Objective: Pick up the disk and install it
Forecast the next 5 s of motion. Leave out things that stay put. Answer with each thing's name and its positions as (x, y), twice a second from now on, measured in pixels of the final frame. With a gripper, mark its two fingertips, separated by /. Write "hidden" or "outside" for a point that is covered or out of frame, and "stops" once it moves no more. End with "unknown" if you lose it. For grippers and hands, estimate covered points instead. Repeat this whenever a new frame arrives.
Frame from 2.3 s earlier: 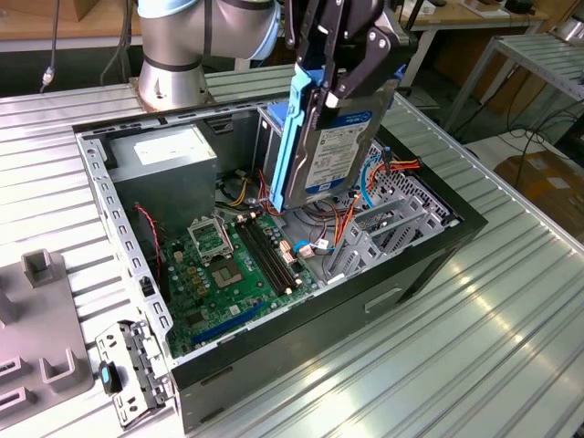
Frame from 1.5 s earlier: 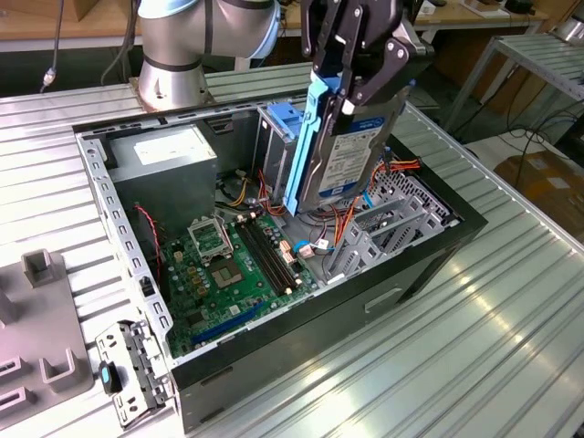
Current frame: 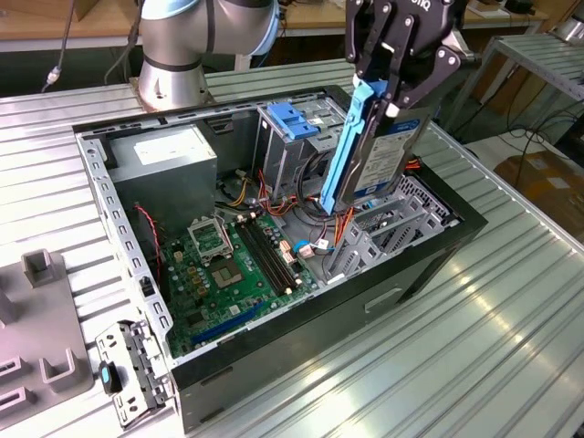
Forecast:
hard disk in blue caddy: (379, 146) (386, 149) (393, 151) (401, 154) (408, 157) (410, 160) (411, 162) (412, 165) (411, 167) (410, 169) (408, 171)
gripper: (363, 115)/(380, 131) (373, 122)/(391, 137) (385, 127)/(402, 143) (396, 128)/(413, 143) (399, 130)/(416, 144) (400, 131)/(417, 146) (402, 135)/(418, 150) (402, 138)/(419, 153) (401, 140)/(418, 155) (400, 142)/(417, 157) (399, 145)/(415, 160)

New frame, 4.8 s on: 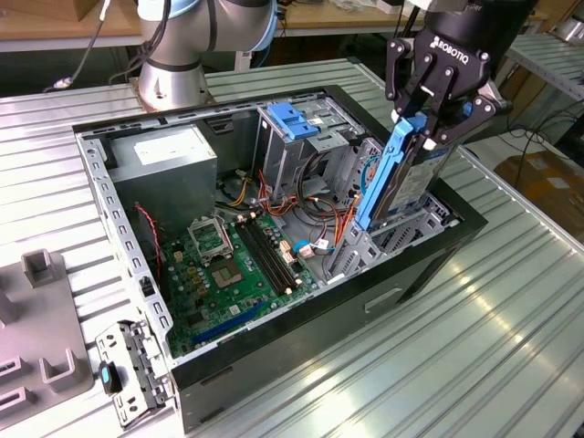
hard disk in blue caddy: (409, 170) (407, 173) (405, 175) (402, 180) (399, 185) (398, 187) (398, 188) (396, 190) (390, 203) (381, 221) (374, 236)
gripper: (399, 144)/(416, 159) (398, 147)/(414, 162) (398, 148)/(414, 163) (396, 152)/(412, 167) (393, 158)/(408, 173) (392, 160)/(408, 174) (392, 160)/(408, 174) (391, 161)/(407, 176) (390, 165)/(405, 179) (389, 165)/(405, 180) (386, 168)/(405, 185)

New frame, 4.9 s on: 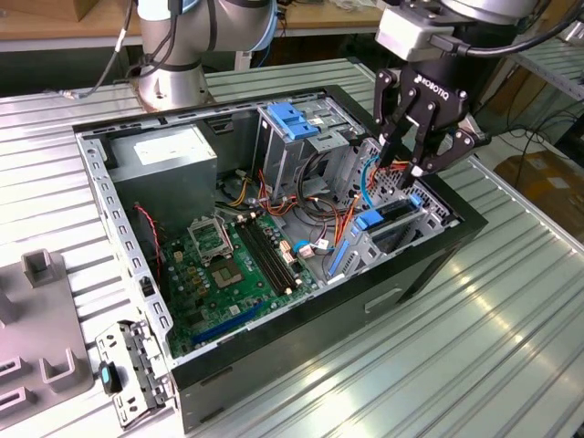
gripper: (386, 165)/(406, 184) (389, 180)/(396, 188) (390, 190)/(390, 191) (390, 191)/(390, 191) (390, 191)/(390, 191) (391, 190)/(391, 191) (396, 189)/(396, 189) (400, 187)/(400, 187) (402, 186)/(402, 187) (407, 185)/(407, 185) (417, 181)/(417, 181)

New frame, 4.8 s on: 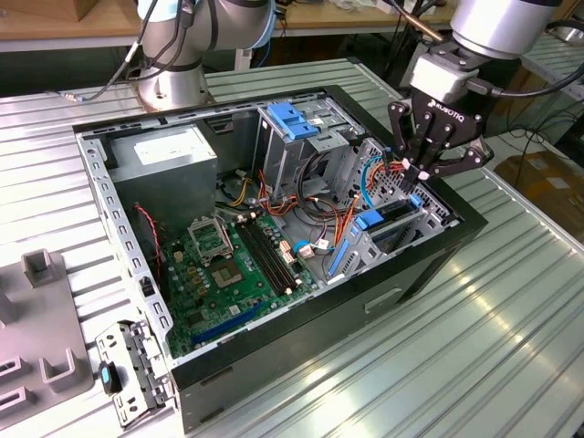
gripper: (413, 183)/(413, 183) (421, 179)/(421, 179) (422, 178)/(422, 179) (424, 177)/(424, 177) (424, 175)/(424, 175) (425, 174)/(426, 174) (427, 172)/(427, 172) (428, 169)/(429, 169) (430, 165)/(430, 166) (426, 160)/(436, 165) (422, 155)/(441, 163)

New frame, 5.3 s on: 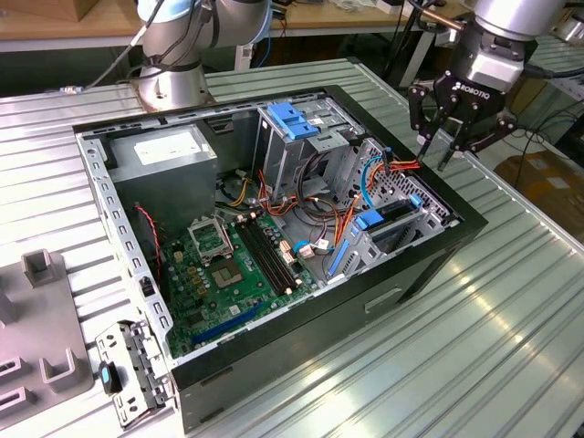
gripper: (422, 155)/(441, 163) (421, 157)/(440, 163) (415, 156)/(434, 162) (414, 157)/(433, 162) (413, 157)/(432, 162) (415, 160)/(427, 161) (420, 158)/(425, 159) (420, 158)/(424, 159) (419, 159)/(424, 159) (418, 159)/(423, 160) (415, 161)/(419, 162)

